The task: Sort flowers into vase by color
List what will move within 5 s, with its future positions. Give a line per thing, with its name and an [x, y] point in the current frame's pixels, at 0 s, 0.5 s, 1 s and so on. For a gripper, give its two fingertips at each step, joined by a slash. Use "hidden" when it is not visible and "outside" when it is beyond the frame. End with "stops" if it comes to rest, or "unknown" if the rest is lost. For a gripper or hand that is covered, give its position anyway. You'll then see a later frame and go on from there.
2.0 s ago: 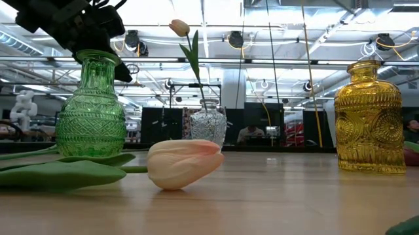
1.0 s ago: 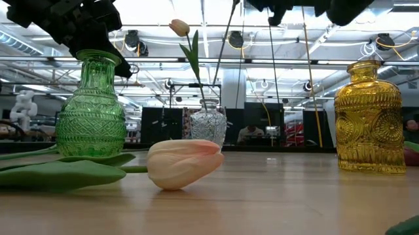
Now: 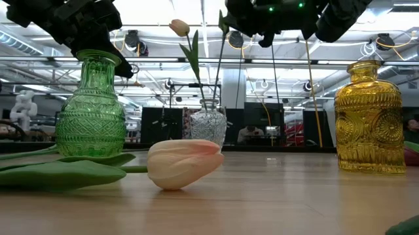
pale peach tulip: [221, 49] [216, 64] [215, 76] [214, 78] [211, 78] stops
robot's left gripper: [134, 76]/[132, 70] [138, 70]/[136, 64] [138, 70]/[136, 64] [142, 55]/[140, 48] outside outside outside outside outside outside outside
robot's right gripper: [225, 20]/[225, 21] [217, 37]/[217, 37] [214, 52]/[216, 53] [220, 20]/[230, 30] outside outside outside outside outside outside outside

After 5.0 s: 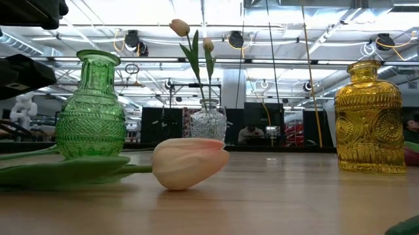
pink-tipped peach tulip: [115, 168] [141, 91] [160, 43] [105, 25] hidden hidden hidden hidden [227, 8] stops
dark green flower stem: hidden [36, 90] [39, 87] [42, 191] stops
robot's left gripper: outside [58, 113]/[53, 114] [133, 63]/[132, 62] outside outside outside outside outside outside outside outside

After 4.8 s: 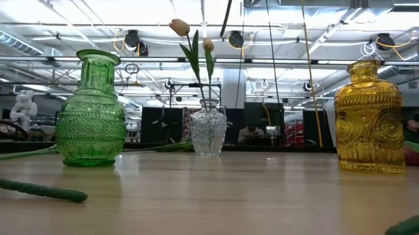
pink-tipped peach tulip: [228, 8] [222, 9] [216, 8] [223, 7] [228, 10] [228, 14] [226, 22] [223, 33] [219, 42] [218, 48] [216, 52]
robot's left gripper: outside outside outside outside outside [135, 5]/outside [121, 19]/[118, 12] stops
robot's right gripper: outside outside outside outside outside outside [226, 20]/[226, 20] [226, 27]/[226, 27] [217, 42]/[217, 42] [217, 50]/[217, 50] [217, 54]/[217, 54]

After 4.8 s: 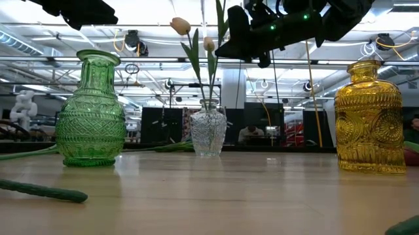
pink-tipped peach tulip: [218, 50] [213, 55] [213, 58] [219, 58] stops
robot's left gripper: [120, 21]/[116, 13] [120, 20]/[116, 13] [119, 23]/[115, 17] [119, 24]/[114, 17] [118, 23]/[113, 16] [118, 25]/[113, 17] [114, 27]/[110, 15] [103, 33]/[97, 18] [107, 31]/[106, 18] [114, 48]/[117, 39] [114, 72]/[118, 68]
robot's right gripper: [217, 53]/[217, 53] [210, 66]/[211, 67] [209, 67]/[215, 70] [220, 58]/[232, 66] [246, 33]/[255, 49] [271, 29]/[276, 47] [274, 30]/[277, 44] [279, 36]/[280, 51] [295, 15]/[290, 35] stops

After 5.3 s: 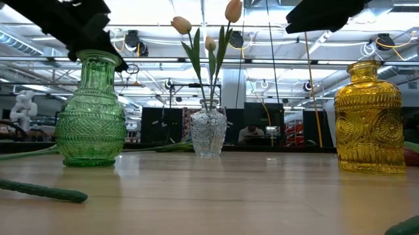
blue tulip: [174, 148] [174, 148] [174, 148] [174, 148] [174, 148] [175, 148] [172, 141] [167, 105] [157, 46] [122, 4] hidden
robot's left gripper: [125, 71]/[129, 70] [129, 77]/[133, 78] [140, 100]/[143, 102] [148, 134]/[150, 136] [148, 152]/[151, 154] [150, 153]/[151, 154] [151, 143]/[151, 144] [153, 109]/[154, 109] [145, 55]/[146, 55] outside outside
robot's right gripper: [286, 22]/[286, 32] [276, 24]/[279, 32] [276, 24]/[279, 32] [277, 23]/[279, 32] [278, 25]/[280, 33] [278, 26]/[280, 34] [278, 26]/[280, 34] [279, 26]/[280, 35] [279, 26]/[281, 35] [278, 25]/[280, 34] [276, 19]/[278, 31]

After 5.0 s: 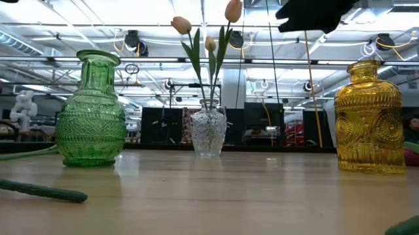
robot's right gripper: [276, 19]/[278, 31] outside outside outside outside outside outside outside outside outside outside

